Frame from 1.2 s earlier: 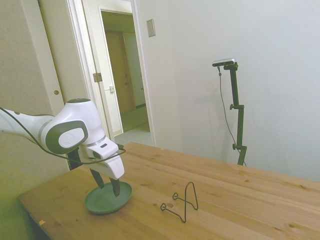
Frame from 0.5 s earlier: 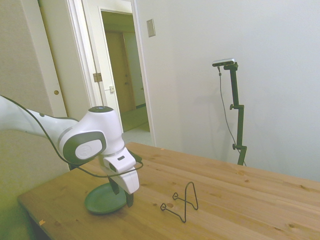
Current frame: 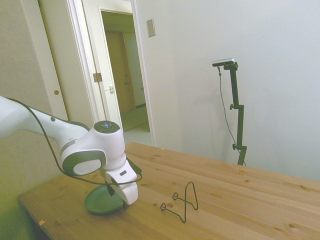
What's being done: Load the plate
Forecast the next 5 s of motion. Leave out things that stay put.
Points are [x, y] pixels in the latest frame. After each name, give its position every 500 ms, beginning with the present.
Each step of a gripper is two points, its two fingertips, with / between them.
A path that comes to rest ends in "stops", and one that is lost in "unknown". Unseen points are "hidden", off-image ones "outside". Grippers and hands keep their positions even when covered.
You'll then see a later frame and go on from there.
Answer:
green plate: [109, 197] [108, 197] [107, 197] [107, 196] [109, 190] [112, 180] [116, 170] [133, 168] [154, 169] [172, 172] [175, 182]
gripper: [125, 207]/[113, 194] [124, 207]/[113, 193] [124, 205]/[114, 191] [125, 206]/[117, 195] [123, 206]/[120, 201] [120, 199]/[120, 199] [123, 172]/[123, 172] [149, 154]/[149, 154] [165, 148]/[165, 148] [178, 153]/[178, 153] [179, 162]/[179, 162]

